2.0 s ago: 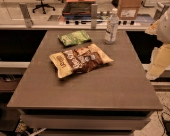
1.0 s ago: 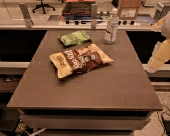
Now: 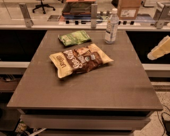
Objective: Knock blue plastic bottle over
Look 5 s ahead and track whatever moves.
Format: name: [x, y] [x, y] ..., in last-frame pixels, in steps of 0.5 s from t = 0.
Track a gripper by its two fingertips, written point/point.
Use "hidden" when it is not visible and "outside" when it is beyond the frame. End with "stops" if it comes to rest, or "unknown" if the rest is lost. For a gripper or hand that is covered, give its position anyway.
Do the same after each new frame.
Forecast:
robot gripper with yellow fingers: [150, 57]/[153, 52] [140, 52]/[144, 47] [130, 49]/[134, 44] [126, 46]/[131, 41] [123, 43]/[127, 38] [120, 40]/[124, 36] [118, 38]/[122, 34] [115, 37]/[118, 33] [113, 36]/[116, 31] [110, 34]/[114, 29] [108, 35]/[111, 29]

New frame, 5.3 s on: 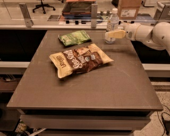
clear plastic bottle with blue label: [112, 27] [111, 27] [111, 27] [110, 27] [110, 27] [111, 27] [114, 27] [119, 27] [123, 26] stops
robot gripper with yellow fingers: [107, 35]/[110, 29] [106, 33]/[109, 28] [105, 31]/[108, 27] [105, 30]/[107, 27] [104, 30]/[106, 27] [105, 30]/[107, 26] [109, 30]/[110, 27] [113, 30]/[115, 27] [118, 29]/[119, 26] stops

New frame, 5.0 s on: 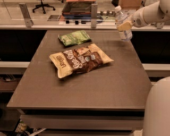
clear plastic bottle with blue label: [123, 25] [122, 28] [122, 31] [119, 33] [115, 35] [110, 37] [107, 39] stops
robot gripper with yellow fingers: [118, 29]/[119, 25] [117, 32]/[118, 29] [117, 35]/[118, 32] [114, 37]/[115, 33] [111, 39]/[112, 35] [106, 41]/[107, 37] [102, 43]/[103, 39] [102, 43]/[103, 39] [102, 44]/[103, 40] [101, 45]/[103, 39] [101, 48]/[103, 37]

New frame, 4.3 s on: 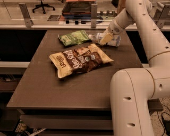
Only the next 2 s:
robot gripper with yellow fingers: [101, 44]/[103, 39] [101, 47]/[103, 38] [105, 46]/[107, 36] [112, 44]/[113, 35] [120, 41]/[120, 33]

